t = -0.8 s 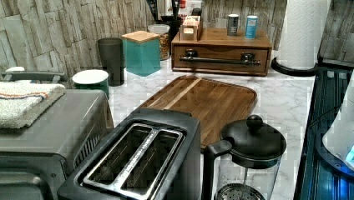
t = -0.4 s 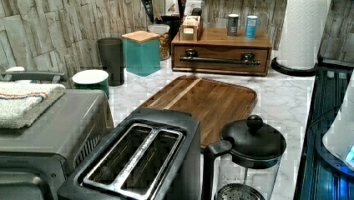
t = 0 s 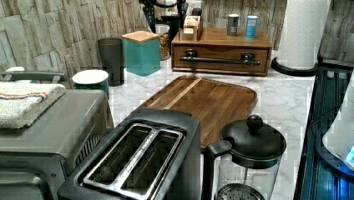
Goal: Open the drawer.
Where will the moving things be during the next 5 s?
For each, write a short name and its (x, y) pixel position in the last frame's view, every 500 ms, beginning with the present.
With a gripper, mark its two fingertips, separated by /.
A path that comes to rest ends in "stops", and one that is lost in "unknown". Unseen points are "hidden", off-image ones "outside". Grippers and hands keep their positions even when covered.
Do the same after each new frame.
black robot gripper: (154, 33)/(181, 29) (171, 37)/(190, 30) (187, 41)/(199, 30) (204, 45)/(208, 31) (209, 46)/(212, 32) (213, 46)/(216, 33) (217, 51)/(221, 37) (219, 60)/(223, 44) (222, 70)/(225, 52) (226, 81)/(228, 61) (226, 83)/(228, 63)

